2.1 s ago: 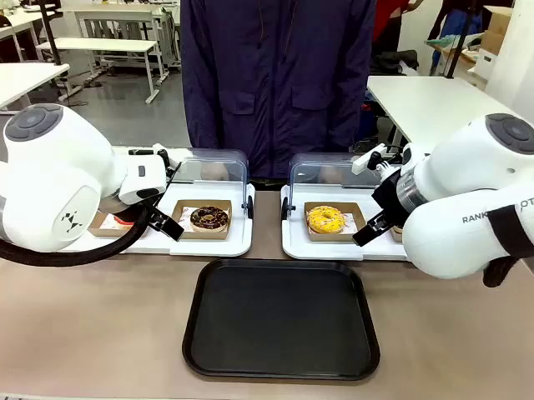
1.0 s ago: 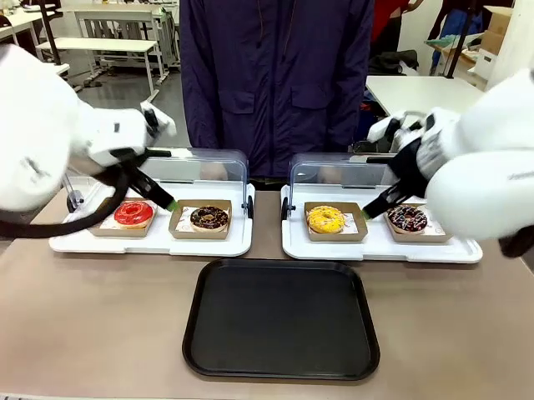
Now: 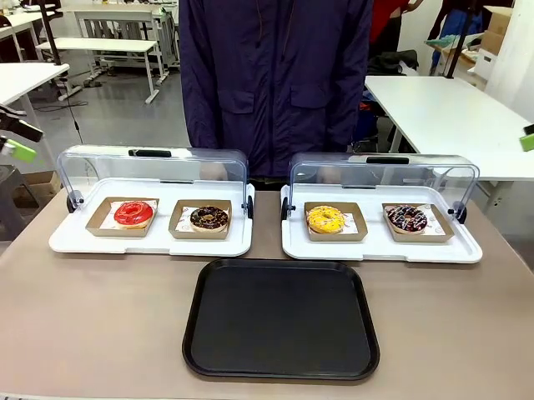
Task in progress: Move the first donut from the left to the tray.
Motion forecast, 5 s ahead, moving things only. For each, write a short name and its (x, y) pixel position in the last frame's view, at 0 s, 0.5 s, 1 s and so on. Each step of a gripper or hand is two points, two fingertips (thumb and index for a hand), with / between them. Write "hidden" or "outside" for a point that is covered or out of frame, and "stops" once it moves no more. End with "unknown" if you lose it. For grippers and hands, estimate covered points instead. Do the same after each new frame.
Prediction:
robot's left gripper: (30, 158)/(39, 138) (8, 158)/(22, 141) stops

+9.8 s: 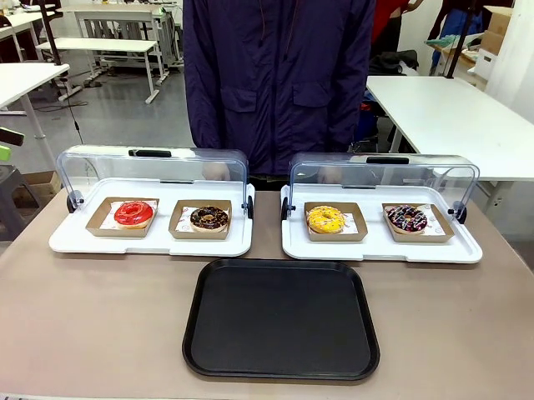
human hand on the left: (227, 179)/(219, 187) (228, 179)/(220, 187) (229, 179)/(221, 187) (213, 168)/(207, 178) (156, 124)/(152, 142) (139, 126)/(134, 145) (121, 128)/(116, 149) (108, 129)/(102, 152) stops
human hand on the right: (320, 182)/(326, 189) (320, 182)/(327, 189) (320, 182)/(327, 189) (321, 182)/(328, 189) (319, 182)/(326, 189) (315, 181)/(321, 189) (310, 180)/(317, 188) (307, 180)/(314, 188) (312, 181)/(318, 188) (316, 181)/(323, 189) (320, 182)/(326, 189)
robot's left gripper: (9, 157)/(23, 142) (9, 157)/(23, 142) (9, 157)/(23, 142) (9, 157)/(23, 142) (9, 157)/(23, 142) (9, 157)/(23, 142) (9, 157)/(23, 142) (9, 157)/(23, 142) (17, 159)/(29, 141) (63, 187)/(76, 162) (84, 231)/(98, 202)

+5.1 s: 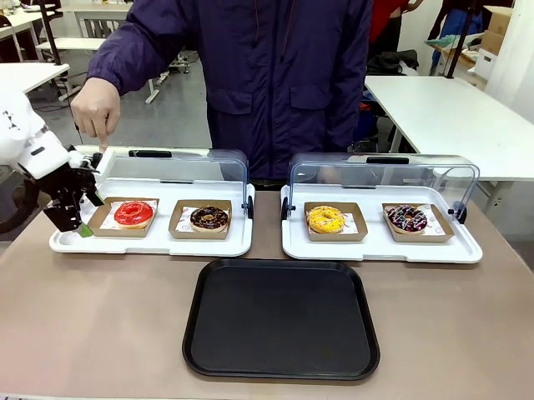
red glazed donut in paper box: (124, 217) (124, 217) (124, 217) (124, 217) (124, 217) (124, 217) (124, 216) (125, 215) (129, 206) (135, 191) (154, 191)
human hand on the left: (111, 131)/(103, 151) (111, 131)/(103, 151) (110, 132)/(103, 152) (110, 132)/(103, 152) (110, 132)/(103, 152) (115, 132)/(108, 151) (139, 136)/(132, 149) (164, 139)/(156, 147) (185, 150)/(178, 157) (205, 168)/(198, 175) (212, 178)/(205, 185)
robot's left gripper: (87, 234)/(101, 205) (87, 234)/(102, 206) (92, 237)/(106, 210) (91, 240)/(103, 213) (94, 242)/(106, 216) (96, 241)/(105, 224) (98, 237)/(102, 229) (98, 235)/(98, 235) (99, 234)/(99, 233) (102, 213)/(103, 212) (127, 211)/(127, 210)

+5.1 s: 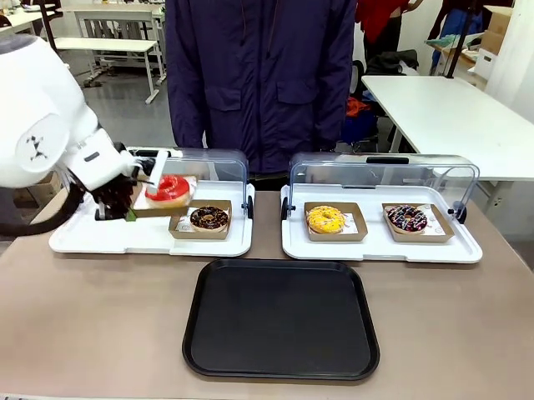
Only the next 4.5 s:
red glazed donut in paper box: (162, 195) (208, 229) (232, 241) (244, 246) (258, 273) (272, 299) (284, 320) stops
human hand on the left: (210, 177)/(203, 185) (215, 177)/(207, 185) (221, 177)/(213, 185) (225, 177)/(218, 185) (225, 177)/(218, 185) (225, 177)/(218, 185) (225, 177)/(218, 185) (225, 177)/(218, 185) (225, 177)/(218, 185) outside
human hand on the right: (307, 180)/(314, 188) (311, 181)/(318, 188) (316, 181)/(323, 188) stops
robot's left gripper: (133, 219)/(133, 218) (176, 249)/(176, 248) (188, 262)/(188, 262) (219, 266)/(219, 266) (243, 304)/(243, 303) (256, 333)/(256, 333) (256, 353)/(256, 352) (254, 372)/(262, 329) (257, 344)/(263, 307) (247, 330)/(257, 280)

